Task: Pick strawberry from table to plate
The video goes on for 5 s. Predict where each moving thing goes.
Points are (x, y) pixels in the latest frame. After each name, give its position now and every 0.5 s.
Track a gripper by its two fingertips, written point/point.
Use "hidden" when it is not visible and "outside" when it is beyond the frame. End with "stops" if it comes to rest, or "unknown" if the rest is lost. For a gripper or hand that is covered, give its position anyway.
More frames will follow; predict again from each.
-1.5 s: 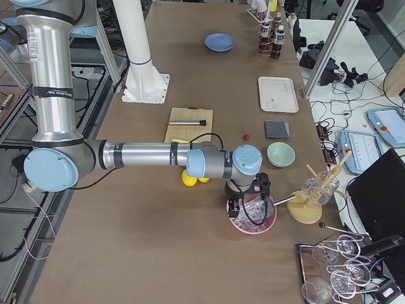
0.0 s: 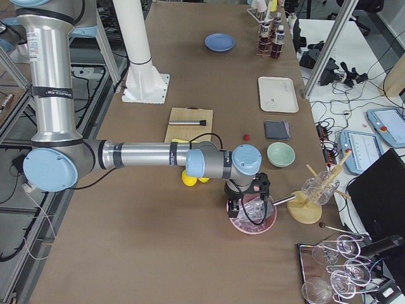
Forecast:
round blue plate: (220, 42) (220, 42) (220, 42) (220, 42) (220, 42) (220, 42) (220, 42) (220, 42) (221, 44) (223, 48) (229, 54)
robot's left gripper: outside/(233, 0) outside outside outside (239, 1)/(237, 5) (235, 18)/(234, 22) (231, 29)/(230, 32) (227, 36)/(225, 39) (225, 39)/(225, 40) (226, 40)/(226, 40) (231, 44)/(231, 44)
robot's right gripper: (230, 191)/(230, 213) (229, 191)/(230, 214) (229, 191)/(230, 213) (236, 176)/(240, 197) (243, 160)/(248, 180) (242, 150)/(245, 168) (239, 148)/(241, 165) stops

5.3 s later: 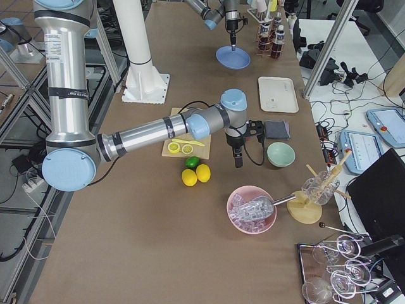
round blue plate: (233, 58) (232, 73) (230, 86) (231, 90) stops
robot's left gripper: (233, 51)/(233, 51) (230, 69)/(230, 69) (231, 78)/(231, 79) (232, 76)/(232, 78) (240, 50)/(240, 53) (244, 19)/(241, 23) (243, 4)/(239, 8) stops
robot's right gripper: (236, 149)/(239, 166) (236, 150)/(238, 167) (237, 150)/(239, 167) (238, 149)/(240, 166) (242, 147)/(245, 164) (244, 141)/(246, 157) (244, 137)/(245, 151) (248, 131)/(247, 144) (249, 127)/(249, 139) (247, 130)/(247, 140) (247, 134)/(247, 142)

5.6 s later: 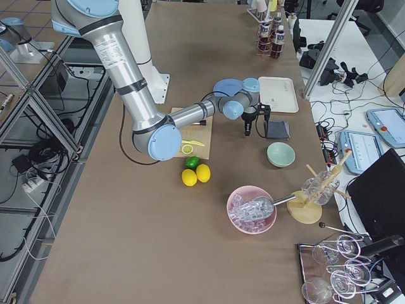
robot's left gripper: (242, 1)/(239, 5) outside/(239, 3) outside/(233, 0) outside outside outside stops
robot's right gripper: (248, 127)/(248, 131) (248, 106)/(247, 111) (241, 91)/(240, 95) (232, 90)/(231, 94) (229, 92)/(228, 95) (228, 91)/(227, 95) (230, 88)/(227, 97) (237, 86)/(234, 97) (246, 101)/(244, 113) (247, 130)/(249, 144) (238, 166)/(242, 183)

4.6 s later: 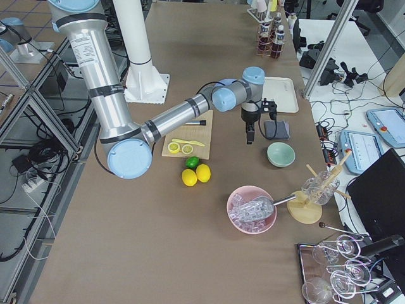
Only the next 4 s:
robot's right gripper: (246, 138)/(248, 153) (234, 172)/(239, 190) (217, 194)/(221, 215) (208, 203)/(210, 225) (207, 200)/(208, 222) stops

